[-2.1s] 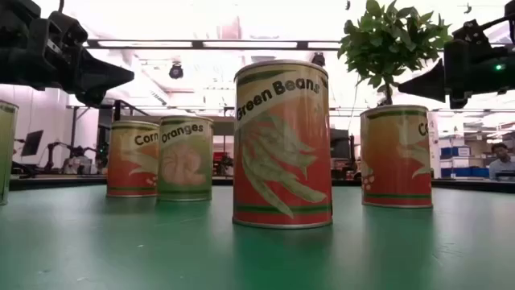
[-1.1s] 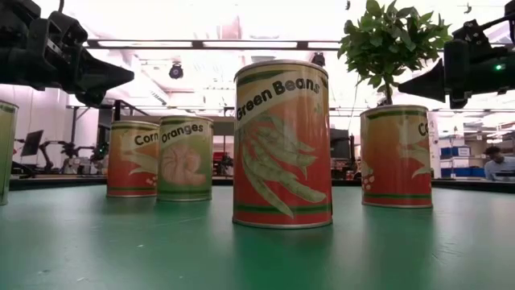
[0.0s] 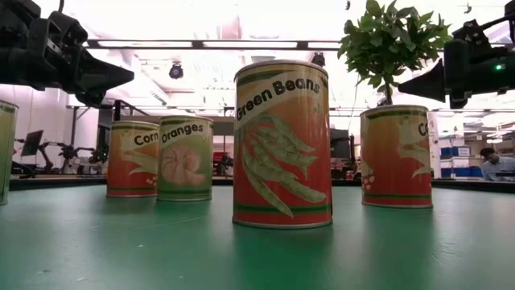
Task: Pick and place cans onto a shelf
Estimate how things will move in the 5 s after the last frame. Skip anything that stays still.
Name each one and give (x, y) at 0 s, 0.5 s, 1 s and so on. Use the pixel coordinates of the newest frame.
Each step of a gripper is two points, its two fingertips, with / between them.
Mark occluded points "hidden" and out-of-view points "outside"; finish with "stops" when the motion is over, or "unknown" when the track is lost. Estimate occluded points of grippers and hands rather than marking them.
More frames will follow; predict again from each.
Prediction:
red corn can: (134, 159) (134, 159) (134, 159) (134, 159) (134, 159) (134, 159) (134, 159) (134, 159) (136, 145) (155, 83) (176, 64)
robot's left gripper: (135, 79)/(135, 79) (135, 52)/(135, 52) outside (177, 7)/(177, 7) (141, 96)/(141, 96) (143, 105)/(139, 103) (145, 115)/(135, 118) (140, 132)/(131, 138) (139, 129)/(130, 133) (171, 37)/(158, 38) (174, 57)/(170, 55)
robot's right gripper: (398, 99)/(398, 99) (396, 95)/(397, 95) (395, 88)/(395, 89) (398, 45)/(398, 46) stops

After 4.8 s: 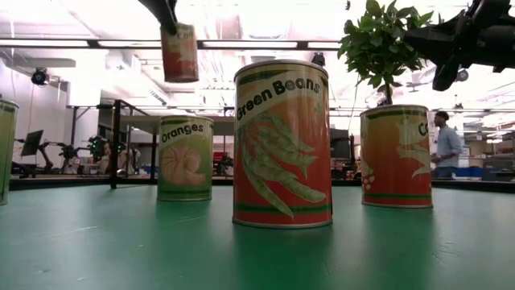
red corn can: (179, 52) (170, 81) (170, 88) (171, 95) (171, 95) (171, 95) (167, 96) (164, 97) (165, 97) (171, 98) (170, 99)
robot's left gripper: (179, 39)/(174, 36) (171, 68)/(168, 66) (172, 83)/(167, 83) (175, 69)/(171, 70) (171, 61)/(171, 59) (167, 70)/(167, 70) (158, 81)/(158, 81) (158, 67)/(158, 67) (147, 84)/(147, 84) (151, 87)/(151, 87) (170, 72)/(170, 72)
robot's right gripper: (398, 47)/(398, 48) (398, 47)/(398, 48) (398, 47)/(398, 48) (398, 47)/(398, 48) (398, 41)/(398, 42) (381, 7)/(381, 8) outside outside (365, 5)/(365, 5) stops

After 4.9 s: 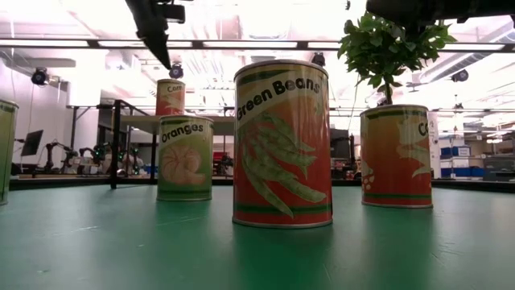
robot's left gripper: (170, 70)/(170, 70) (170, 89)/(170, 89) (165, 92)/(165, 92) (167, 92)/(167, 92) (166, 93)/(166, 93) (174, 73)/(174, 73) (196, 28)/(196, 28) (170, 88)/(169, 86) (192, 87)/(189, 69) (193, 97)/(191, 81) (186, 122)/(185, 112)

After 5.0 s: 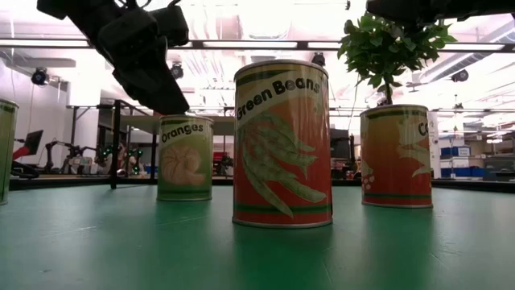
green oranges can: (185, 158) (185, 158) (186, 158) (188, 95) (179, 75) (171, 89) (170, 93) (170, 93) (169, 94) (161, 95) (156, 96)
robot's left gripper: (186, 122)/(185, 112) (184, 130)/(179, 127) (187, 137)/(182, 137) (192, 77)/(183, 71) (179, 56)/(177, 53) (168, 83)/(168, 83) (167, 84)/(167, 84) (169, 52)/(173, 50) (176, 81)/(176, 81) (164, 83)/(164, 83) (163, 85)/(163, 85)

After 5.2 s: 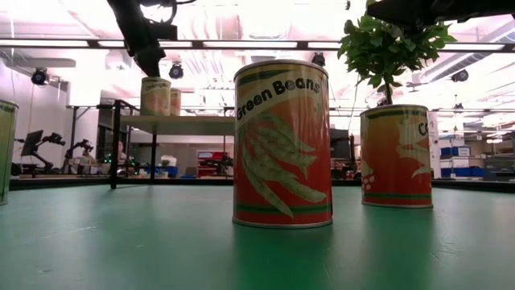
robot's left gripper: (159, 84)/(159, 84) (161, 83)/(161, 83) (162, 85)/(162, 85) (164, 72)/(164, 72) (159, 30)/(159, 30) outside outside outside outside outside outside
robot's right gripper: (365, 9)/(365, 9) (365, 9)/(365, 9) (365, 9)/(365, 9) (365, 9)/(365, 9) (365, 2)/(365, 2) outside outside stops

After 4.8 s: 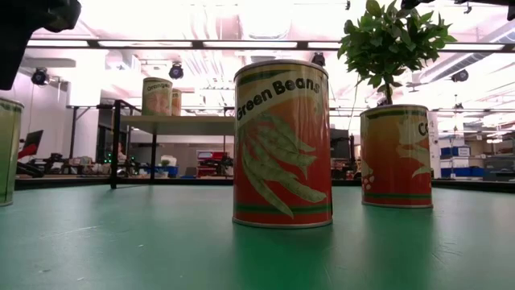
green pears can: (8, 151) (8, 151) (63, 119) (117, 87) (159, 60) (183, 42) (181, 59) (179, 76) (178, 88) stops
robot's left gripper: outside outside outside (62, 92)/(90, 77) (156, 34)/(180, 17) (168, 36)/(189, 24) (160, 59)/(180, 53) (162, 64)/(181, 59) (170, 80)/(187, 79) (169, 81)/(187, 80) (172, 74)/(190, 74)

